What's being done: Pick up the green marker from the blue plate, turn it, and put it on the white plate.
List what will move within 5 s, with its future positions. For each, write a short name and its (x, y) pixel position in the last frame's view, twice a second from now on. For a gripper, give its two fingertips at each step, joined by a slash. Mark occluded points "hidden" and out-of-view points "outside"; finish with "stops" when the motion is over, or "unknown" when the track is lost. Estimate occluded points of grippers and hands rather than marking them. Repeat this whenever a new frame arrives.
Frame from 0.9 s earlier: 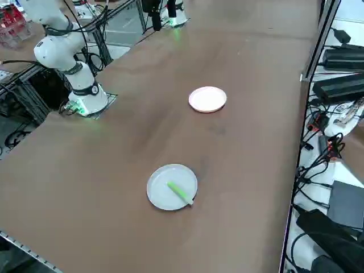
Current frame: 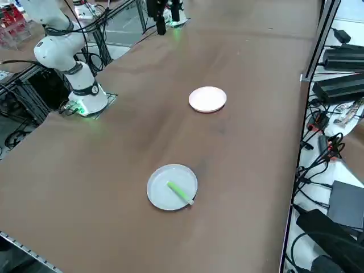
green marker: (180, 193) (180, 193) (180, 193) (180, 193) (180, 193) (181, 193) (181, 193) (182, 186) (184, 171) (198, 143) (213, 115)
gripper: (162, 34)/(176, 22) (166, 65)/(182, 51) (171, 124)/(187, 107) (176, 169)/(192, 151) (174, 190)/(189, 173) (174, 198)/(187, 183) (177, 200)/(187, 189) (180, 197)/(183, 194) (182, 174)/(185, 171) (209, 117)/(212, 115) (224, 90)/(227, 89)

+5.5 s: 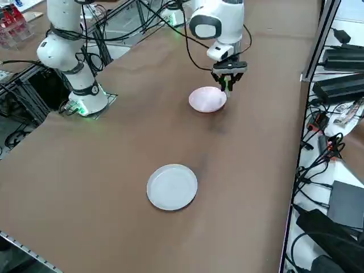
green marker: (227, 86) (222, 90) (217, 93) (213, 95) (212, 97) stops
gripper: (225, 91)/(228, 91) (220, 94)/(223, 95) (214, 96)/(218, 97) (211, 99)/(214, 100) (209, 100)/(212, 101) (206, 100)/(212, 101) (199, 91)/(217, 94) (203, 78)/(222, 74) (194, 87)/(211, 75) (190, 79)/(205, 64) (176, 39)/(190, 26)

